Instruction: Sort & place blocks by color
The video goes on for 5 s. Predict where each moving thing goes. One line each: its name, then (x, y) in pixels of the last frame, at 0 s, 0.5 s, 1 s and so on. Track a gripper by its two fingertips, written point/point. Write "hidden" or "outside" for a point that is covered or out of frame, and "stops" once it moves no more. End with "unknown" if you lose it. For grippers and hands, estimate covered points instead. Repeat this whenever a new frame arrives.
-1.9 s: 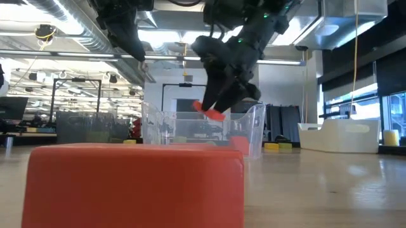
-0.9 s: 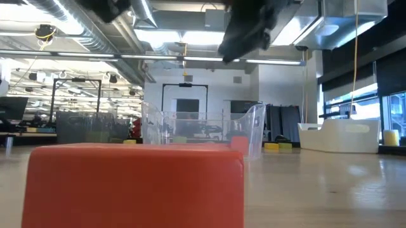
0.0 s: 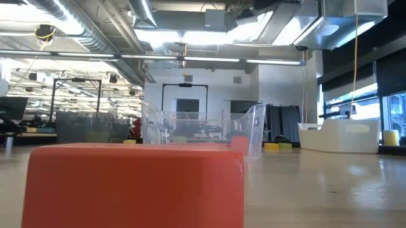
red rectangular block: (134, 191) (134, 191) (134, 191) (134, 191) (134, 191) (134, 191) (134, 191) (134, 191) (131, 174) (126, 144) (122, 115)
robot's left gripper: outside outside outside outside outside outside outside (127, 85)/(75, 44) (145, 140)/(111, 147) (158, 178)/(133, 214) (141, 182)/(126, 199)
robot's right gripper: outside/(258, 8) outside outside outside outside outside outside outside stops

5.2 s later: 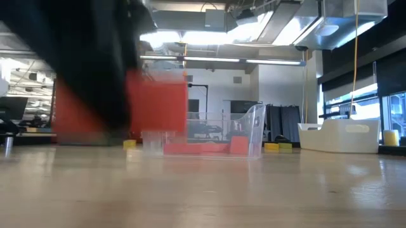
red rectangular block: (120, 103) (161, 24) (185, 67) (186, 104) (180, 120) (174, 137) (172, 143) stops
robot's left gripper: (131, 120)/(116, 123) (161, 22)/(163, 20) (186, 72)/(189, 73) (187, 124)/(191, 126) (181, 127)/(186, 129) (184, 59)/(189, 54) (173, 24)/(175, 13) (167, 22)/(168, 12) (165, 34)/(168, 29) (156, 43)/(158, 40) (157, 43)/(158, 40)
robot's right gripper: outside outside outside outside outside outside (229, 11)/(236, 22) (246, 82)/(253, 84) (242, 118)/(245, 118) (242, 137)/(246, 136) (245, 144)/(248, 143)

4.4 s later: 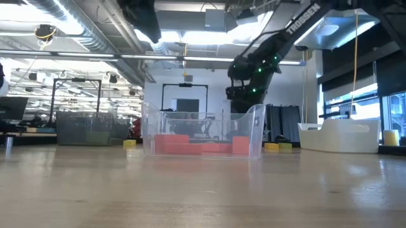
red block: hidden hidden hidden (234, 122) (224, 98) (215, 92) (216, 114) (220, 140) (221, 146) stops
robot's left gripper: (158, 42)/(160, 39) (157, 43)/(158, 40) (157, 43)/(158, 40) (156, 43)/(157, 40) (149, 44)/(150, 43) (148, 42)/(149, 41) (148, 42)/(148, 41) (145, 43)/(146, 42) (145, 38)/(144, 37) (147, 36)/(143, 33) (162, 14)/(152, 2)
robot's right gripper: (240, 133)/(243, 132) (245, 143)/(248, 142) (245, 143)/(246, 142) (243, 123)/(243, 122) (229, 96)/(229, 96) (221, 88)/(221, 89) (223, 111)/(223, 111) (233, 108)/(231, 109) (302, 35)/(296, 43) outside outside

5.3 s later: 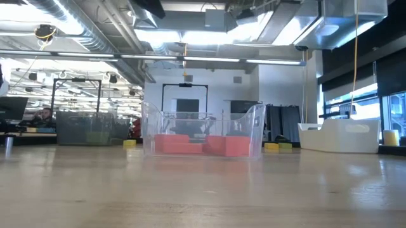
robot's left gripper: (163, 16)/(154, 4) (166, 23)/(159, 13) (166, 22)/(159, 12) (159, 10)/outside (156, 6)/outside stops

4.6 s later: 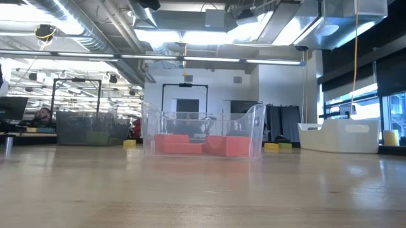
robot's right gripper: outside outside outside outside outside outside outside outside outside outside (379, 96)/(386, 93)

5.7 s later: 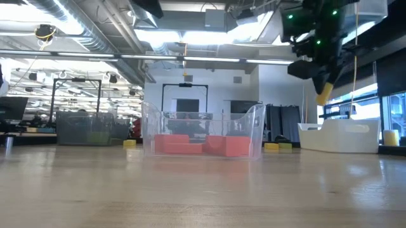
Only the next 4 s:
long yellow block: (324, 94) (316, 103) (320, 108) hidden hidden hidden hidden hidden hidden
robot's left gripper: (160, 15)/(149, 3) (158, 12)/outside (156, 14)/(143, 1) (154, 16)/(142, 2) (153, 16)/(142, 3) (148, 20)/(136, 7) stops
robot's right gripper: (319, 93)/(327, 90) (313, 103)/(320, 99) (317, 110)/(327, 105) (302, 112)/(312, 109) (264, 121)/(274, 122) (263, 139)/(274, 139) (267, 142)/(278, 142) (268, 151)/(279, 150) (269, 149)/(276, 148)

